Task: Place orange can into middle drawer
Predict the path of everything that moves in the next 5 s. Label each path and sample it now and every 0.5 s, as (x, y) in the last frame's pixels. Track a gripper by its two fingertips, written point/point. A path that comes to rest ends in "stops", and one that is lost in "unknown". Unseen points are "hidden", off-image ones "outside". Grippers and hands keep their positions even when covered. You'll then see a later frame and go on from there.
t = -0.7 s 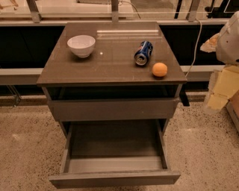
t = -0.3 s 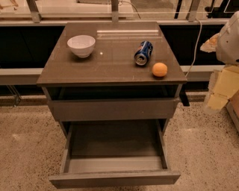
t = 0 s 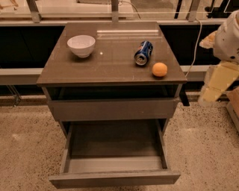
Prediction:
orange fruit: (160, 70) (160, 70) (160, 70) (160, 70) (160, 70) (160, 68) (161, 63) (166, 63) (167, 68) (165, 79) (161, 95)
robot gripper: (204, 104)/(200, 45) (183, 87)/(192, 40) (169, 81)/(182, 42) (158, 80)/(172, 48) (153, 77)/(164, 55) (153, 73)/(159, 59) (155, 67)/(158, 54) (159, 68)/(162, 54) (160, 73)/(163, 59) (159, 83)/(160, 70) (155, 100)/(156, 86)

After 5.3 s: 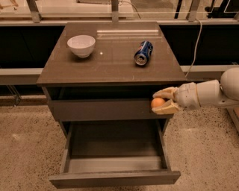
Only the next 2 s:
orange fruit: (158, 104) (156, 108) (155, 112) (142, 126) (109, 162)
robot gripper: (153, 110)/(153, 96) (152, 114)/(151, 100) (150, 118)/(149, 104) (151, 123)/(151, 100) (156, 134)/(154, 90)

